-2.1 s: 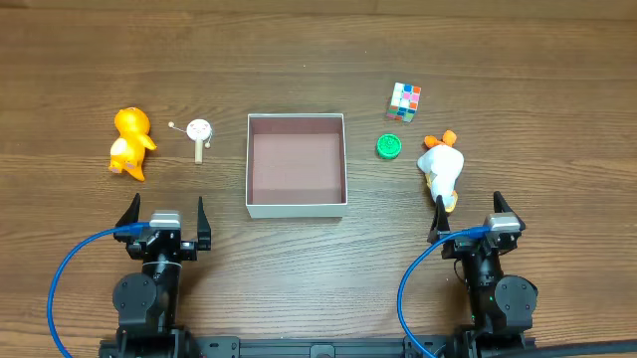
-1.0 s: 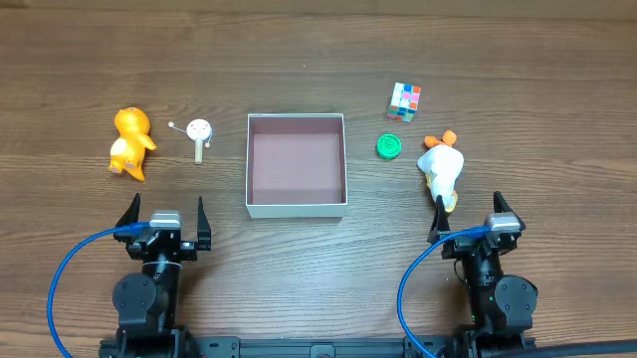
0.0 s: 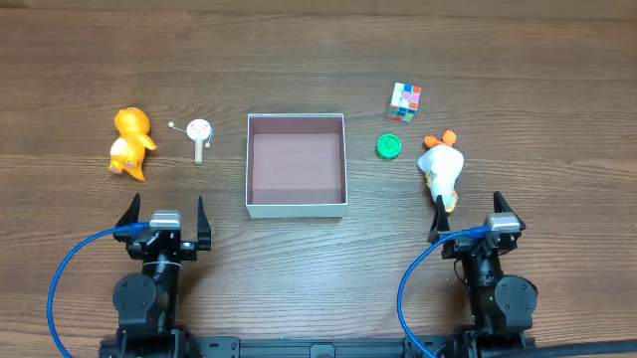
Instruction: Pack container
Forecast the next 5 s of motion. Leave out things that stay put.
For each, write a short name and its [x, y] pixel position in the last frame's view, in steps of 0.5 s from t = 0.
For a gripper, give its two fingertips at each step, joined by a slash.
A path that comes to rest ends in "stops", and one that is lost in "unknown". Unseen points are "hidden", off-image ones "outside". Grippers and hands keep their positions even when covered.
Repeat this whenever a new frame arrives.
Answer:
right gripper: [439, 196]/[497, 192] [439, 196]/[497, 192] [439, 196]/[497, 192] [439, 194]/[497, 190] [441, 184]/[501, 178] [418, 182]/[480, 179] [424, 173]/[484, 177] [434, 167]/[492, 175] [420, 163]/[473, 171] [420, 89]/[480, 97] [360, 85]/[422, 87]

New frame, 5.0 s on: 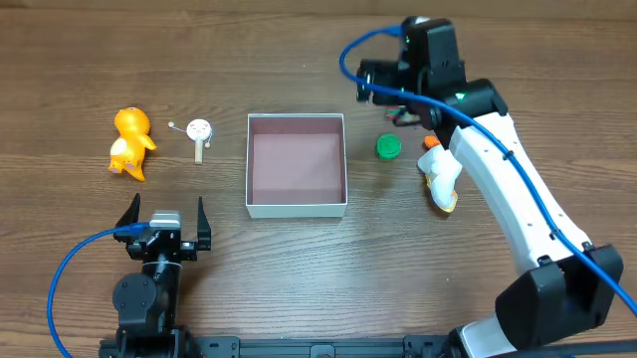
right gripper: [360, 85]/[422, 87] [375, 96]/[430, 106] [385, 97]/[438, 109] [386, 92]/[439, 104] [386, 90]/[440, 102] [384, 91]/[440, 104] [382, 91]/[441, 107] [381, 93]/[441, 110] [380, 101]/[439, 118] [383, 100]/[436, 115] [392, 96]/[427, 106]

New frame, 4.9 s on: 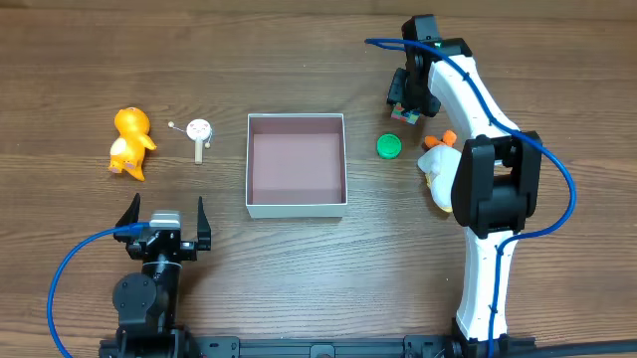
multicolored puzzle cube: [408, 105] [415, 81] [359, 92] [344, 108] [328, 124] [317, 139] [323, 145] [329, 152] stops
right gripper: [391, 101]/[426, 111] [397, 76]/[433, 85] [340, 87]/[378, 89] [325, 104]/[362, 105] [310, 121]/[346, 120] [299, 134]/[334, 132] [304, 131]/[339, 130] [309, 128]/[344, 127] [314, 137]/[348, 134] [318, 152]/[345, 150] [318, 153]/[345, 150]

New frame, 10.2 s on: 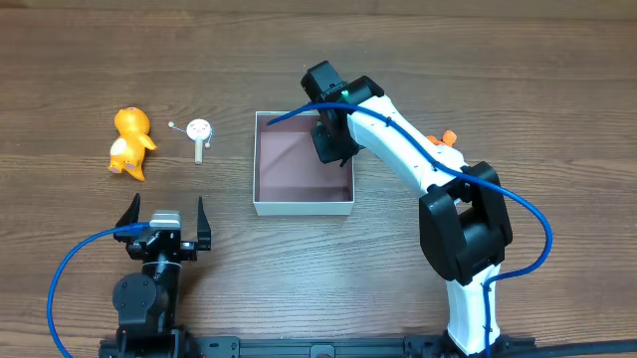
white plush duck: [441, 169] [441, 169] [441, 169] [441, 169] [441, 169] [441, 168] [404, 149] [323, 115] [322, 139] [317, 143] [314, 160]
right gripper: [324, 156]/[347, 150] [338, 142]/[363, 137] [395, 87]/[431, 87] [438, 115]/[483, 124] [427, 141]/[477, 157] [421, 161]/[469, 179] [393, 150]/[423, 150] [320, 129]/[341, 106] [318, 152]/[338, 127] [315, 156]/[332, 132] [316, 173]/[325, 148]

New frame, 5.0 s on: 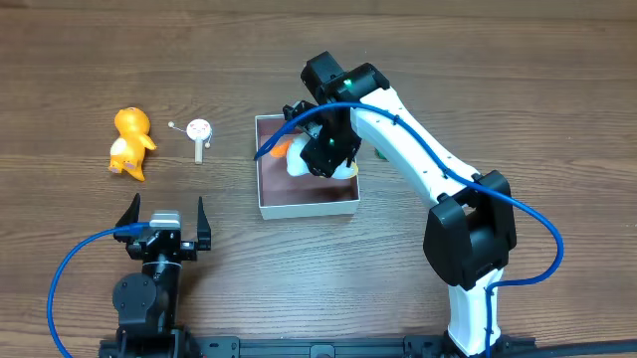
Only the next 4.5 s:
white plush duck: [314, 160] [312, 182] [311, 182] [311, 182] [311, 184] [311, 188] stops
right gripper: [316, 173]/[325, 148] [310, 182]/[326, 144] [313, 137]/[341, 119] [310, 151]/[339, 134] [306, 152]/[334, 135] [300, 144]/[327, 125] [305, 143]/[332, 124] [327, 154]/[355, 134] [349, 165]/[378, 145] [362, 171]/[391, 151]

